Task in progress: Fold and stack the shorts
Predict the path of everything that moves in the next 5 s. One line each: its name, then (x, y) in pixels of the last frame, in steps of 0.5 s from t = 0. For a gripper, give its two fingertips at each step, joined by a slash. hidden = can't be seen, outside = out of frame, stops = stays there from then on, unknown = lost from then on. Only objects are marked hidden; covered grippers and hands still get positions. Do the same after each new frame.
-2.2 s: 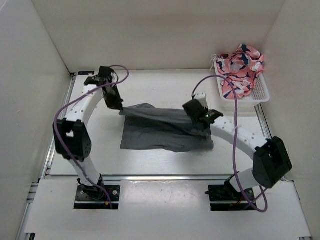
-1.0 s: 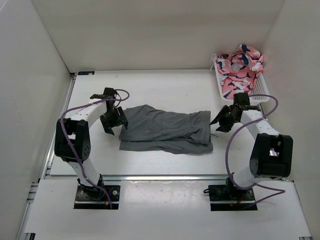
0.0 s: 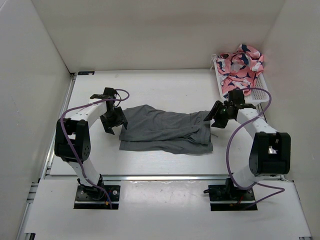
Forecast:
robot's left gripper: (115, 133)/(126, 128) (114, 133)/(125, 128) (114, 133)/(125, 128) (113, 134)/(125, 128) (114, 136)/(127, 130) (122, 137)/(122, 137) (121, 135)/(121, 135) (117, 141)/(126, 137) (123, 135)/(123, 135) (123, 116)/(123, 116) (122, 147)/(122, 147)
robot's right gripper: (205, 120)/(211, 125) (205, 122)/(205, 122) (207, 132)/(207, 132) (207, 147)/(210, 149) (203, 142)/(213, 149) (196, 149)/(202, 161) (201, 147)/(202, 150) (201, 150)/(201, 150) (203, 149)/(203, 149) (212, 117)/(212, 117) (212, 156)/(212, 156)

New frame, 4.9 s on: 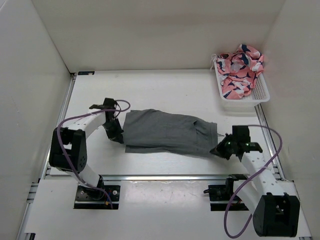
grey shorts: (169, 133) (172, 135) (176, 135) (177, 136) (174, 134) (170, 134) stops
robot's left gripper: (122, 142)/(122, 142) (125, 141)/(125, 141) (131, 144)/(131, 144) (128, 158)/(141, 153) (129, 148)/(129, 147) (126, 149)/(126, 149) (126, 149)/(126, 149) (123, 150)/(126, 148) (118, 137)/(130, 131) (117, 135)/(126, 129) (119, 136)/(123, 134)
robot's right gripper: (212, 151)/(212, 151) (218, 144)/(218, 144) (224, 140)/(224, 140) (221, 144)/(227, 150) (216, 142)/(225, 149) (212, 145)/(220, 151) (212, 124)/(212, 124) (206, 126)/(211, 128) (209, 139)/(222, 147) (206, 146)/(214, 154) (214, 140)/(214, 140)

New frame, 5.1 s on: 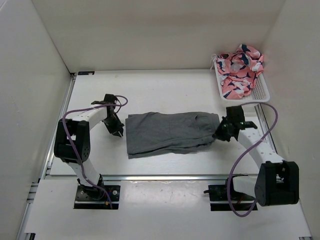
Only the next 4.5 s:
grey shorts: (169, 134) (156, 134) (147, 134) (145, 134) (145, 134) (145, 134) (141, 133) (141, 133) (145, 128) (155, 122)
robot's left gripper: (121, 136)/(122, 135) (124, 137)/(124, 137) (125, 137)/(125, 137) (118, 138)/(125, 133) (112, 119)/(121, 115) (136, 125)/(136, 125) (117, 126)/(126, 122) (123, 112)/(123, 112) (124, 124)/(124, 124) (126, 103)/(137, 99)
robot's right gripper: (214, 136)/(214, 136) (174, 118)/(174, 118) (145, 132)/(146, 132) (125, 141)/(136, 130) (157, 124)/(161, 122) (179, 123)/(186, 122) (171, 126)/(179, 125) (157, 126)/(157, 126) (159, 132)/(159, 132) (163, 113)/(179, 115)

